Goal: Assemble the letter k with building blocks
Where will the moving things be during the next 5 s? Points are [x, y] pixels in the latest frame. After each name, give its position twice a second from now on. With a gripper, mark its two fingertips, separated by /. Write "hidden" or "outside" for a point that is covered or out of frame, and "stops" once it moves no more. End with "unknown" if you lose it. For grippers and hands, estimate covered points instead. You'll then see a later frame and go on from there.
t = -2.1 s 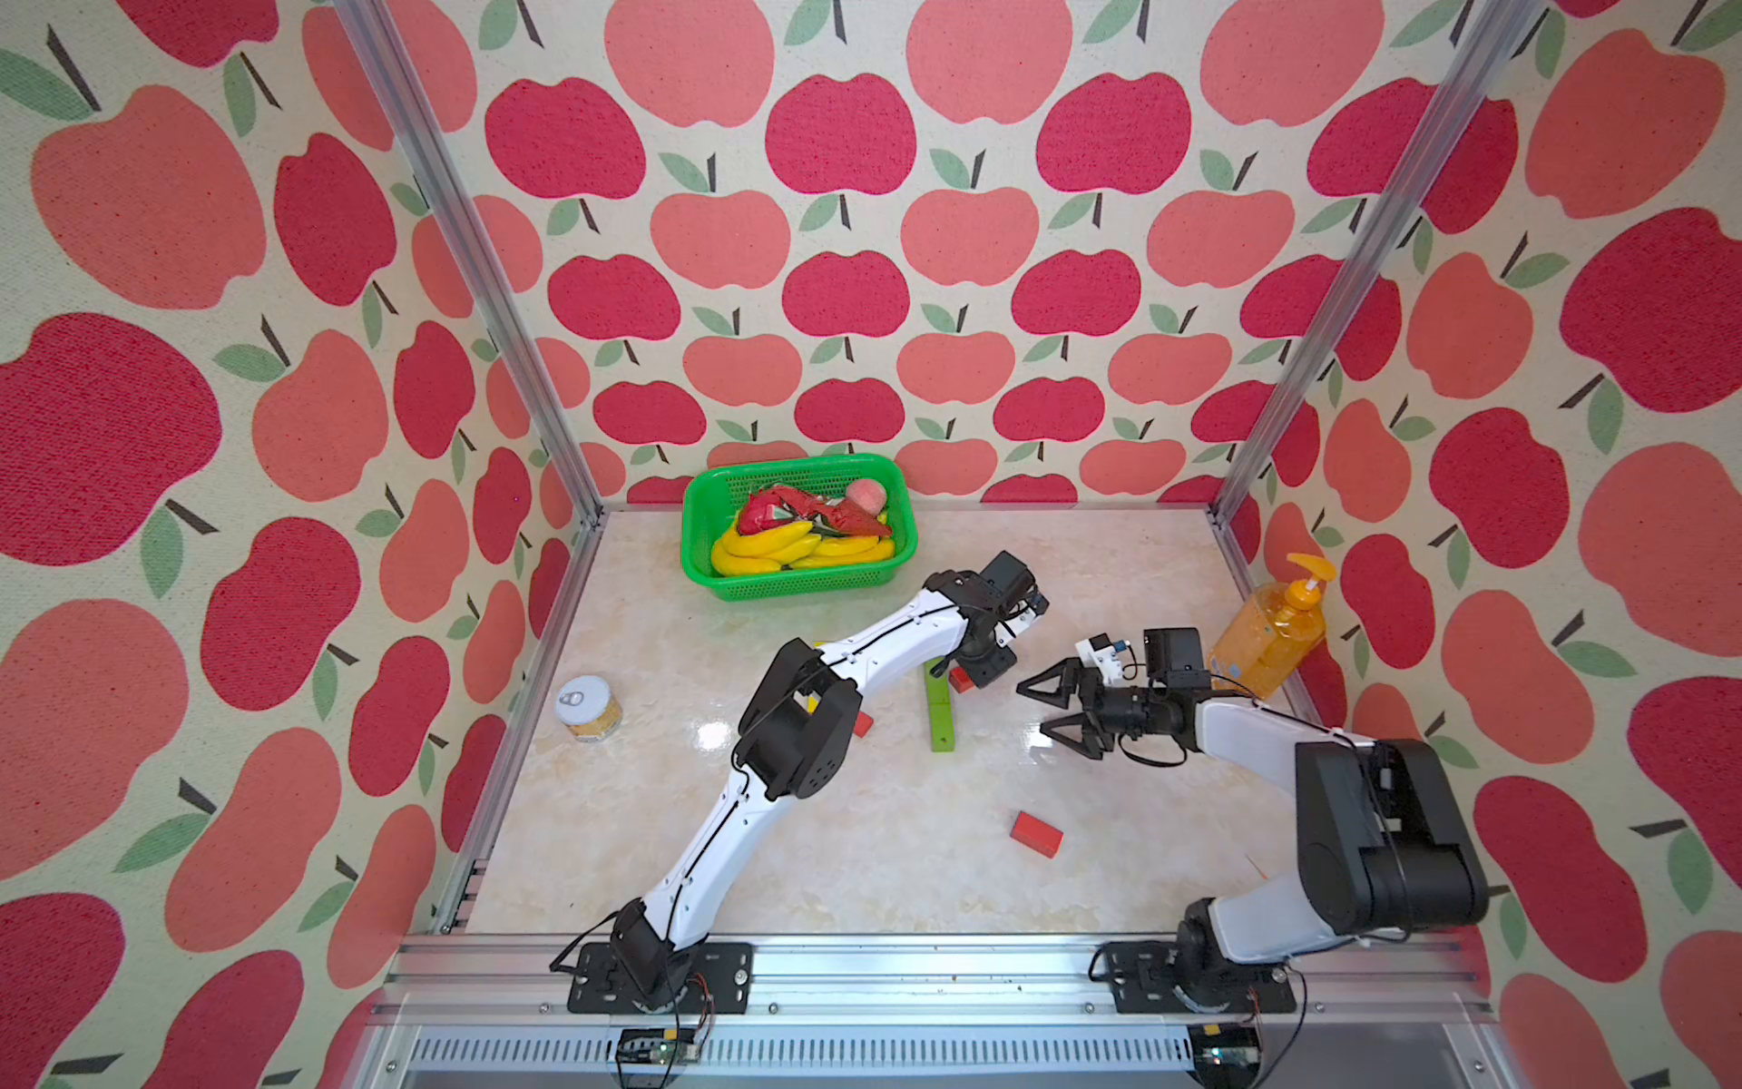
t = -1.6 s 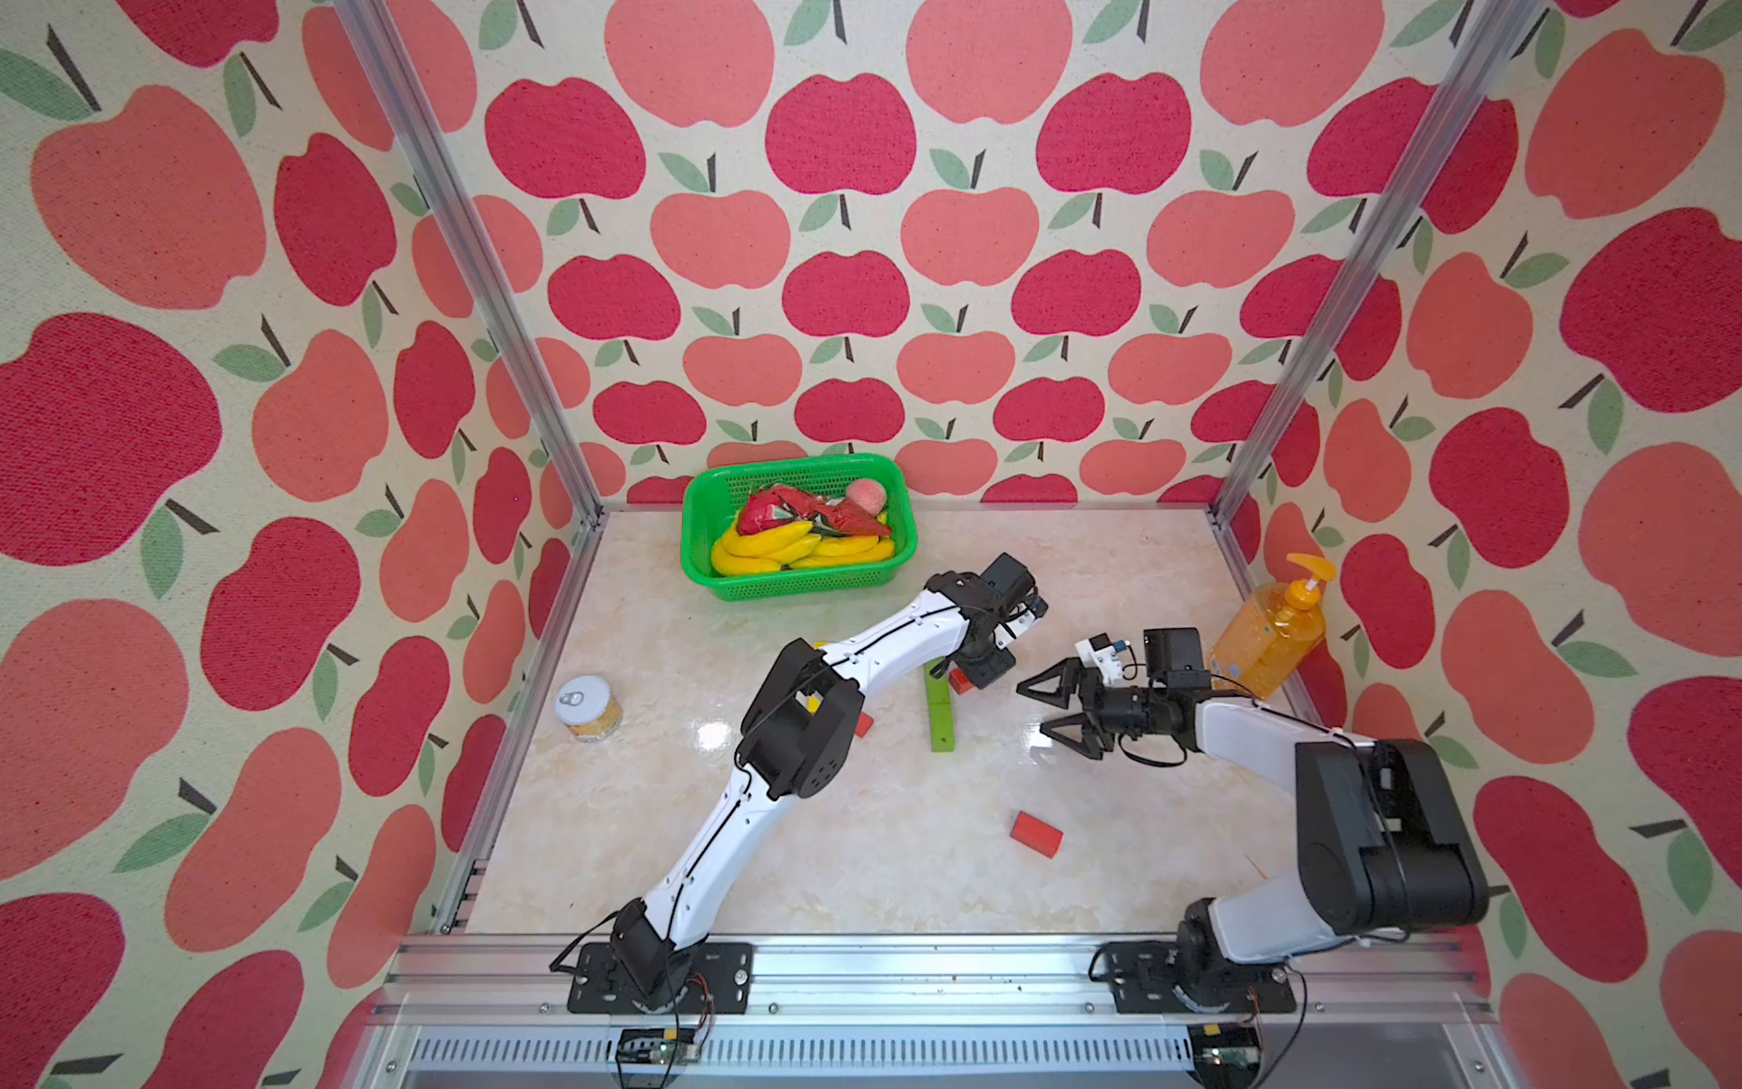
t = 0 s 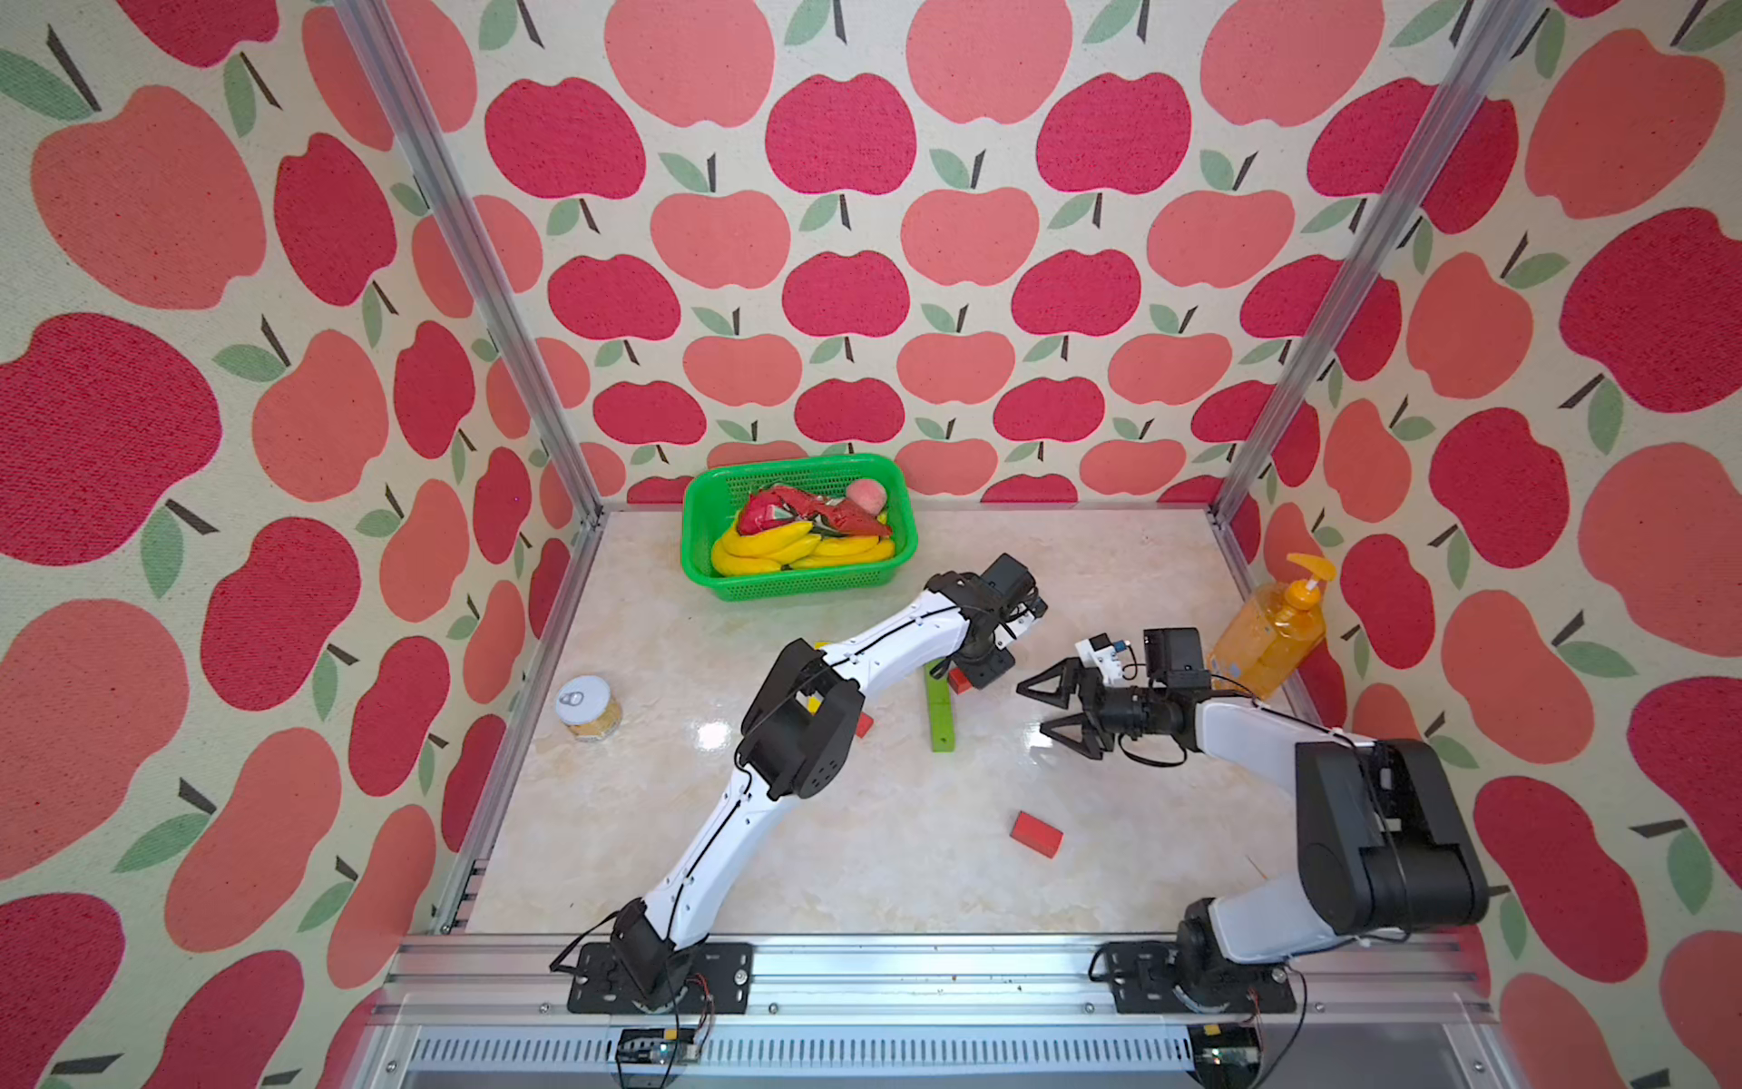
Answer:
robot's left gripper: [975, 656]/[990, 675] [976, 657]/[989, 674] [975, 656]/[989, 673] [973, 656]/[988, 674] [972, 655]/[986, 674] [971, 654]/[986, 674] [967, 650]/[989, 679] [974, 588]/[1023, 644] [866, 762]/[924, 789] [842, 785]/[903, 802] [833, 783]/[895, 799]
robot's right gripper: [1018, 689]/[1040, 728] [1018, 689]/[1040, 728] [1018, 689]/[1040, 728] [1018, 689]/[1040, 728] [1018, 689]/[1040, 728] [1018, 689]/[1040, 728] [1018, 689]/[1040, 728] [1020, 689]/[1045, 728] [975, 720]/[1018, 720] [988, 744]/[1039, 712] [1009, 794]/[1042, 736]

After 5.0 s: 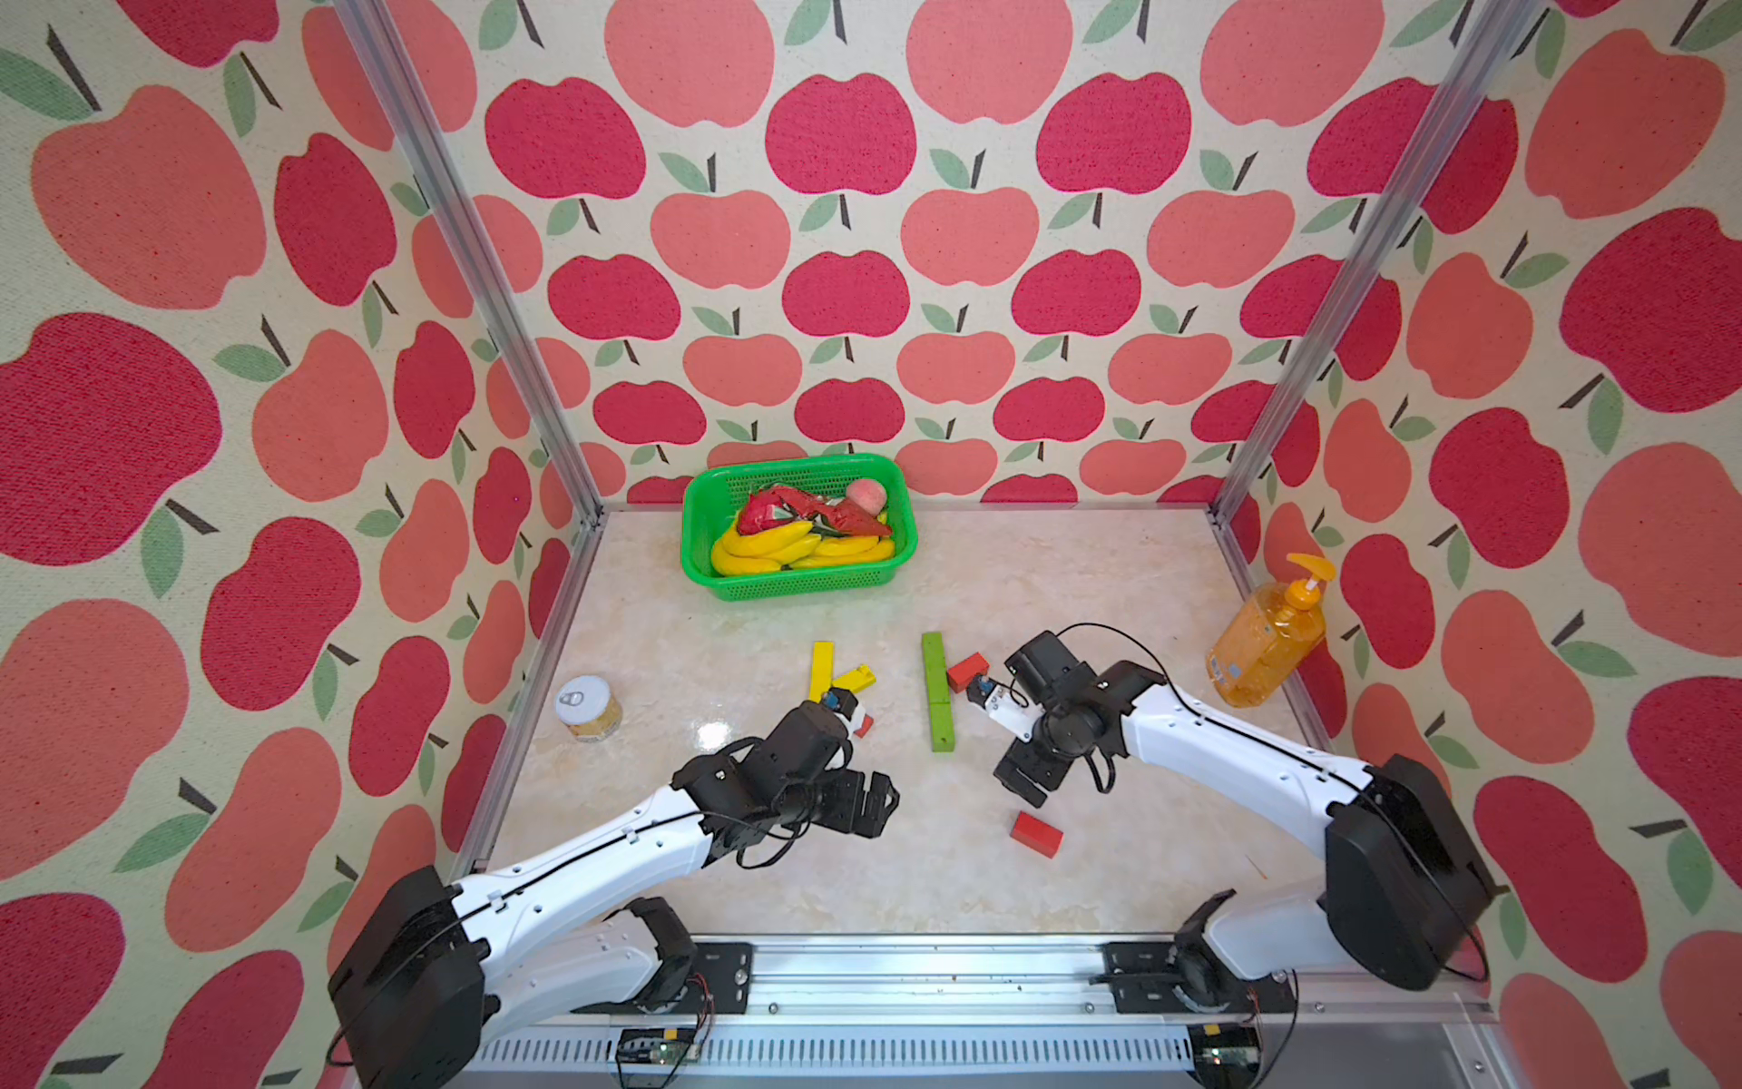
red block: [1034, 833] [1034, 833] [1034, 832] [1029, 804] [1019, 755] [1007, 733] [993, 726] [982, 711] stops
robot's left gripper: [834, 783]/[896, 799] [827, 781]/[889, 797] [814, 779]/[877, 795] [815, 770]/[879, 787] [815, 741]/[879, 764] [799, 719]/[862, 736] stops
robot's right gripper: [1007, 786]/[1043, 730] [1036, 874]/[1050, 808] [1040, 862]/[1048, 824] [1034, 832]/[1040, 811] [1008, 767]/[1019, 749] [1007, 749]/[1019, 733] [995, 745]/[1005, 729] [983, 725]/[993, 708] stops

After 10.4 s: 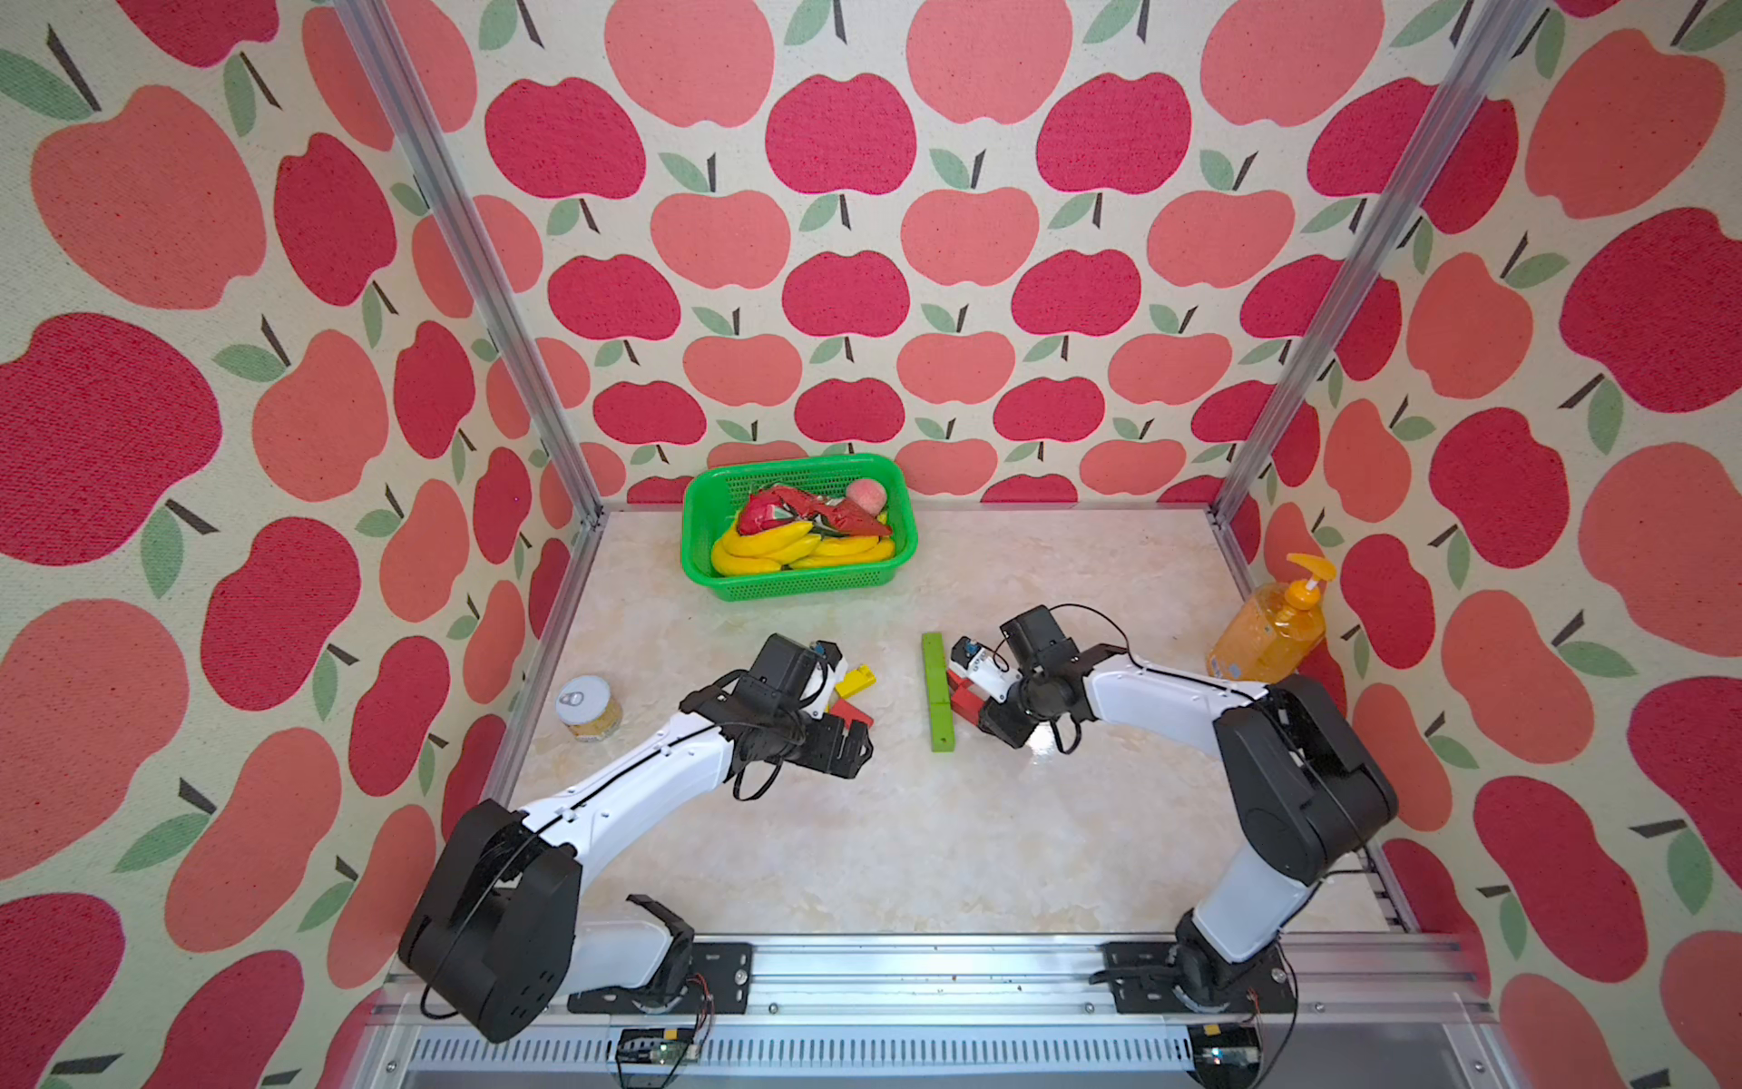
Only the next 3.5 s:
robot's left gripper: [812, 737]/[870, 752] [812, 737]/[870, 753] [798, 708]/[859, 728] [715, 710]/[786, 720] [673, 684]/[745, 684] [676, 671]/[741, 673] [687, 642]/[750, 649] [684, 651]/[745, 657]
robot's right gripper: [979, 727]/[993, 710] [980, 716]/[996, 696] [978, 723]/[1017, 672] [1039, 686]/[1100, 663] [1097, 669]/[1167, 668] [1113, 662]/[1185, 670] [1104, 675]/[1174, 678] [1118, 653]/[1184, 658]

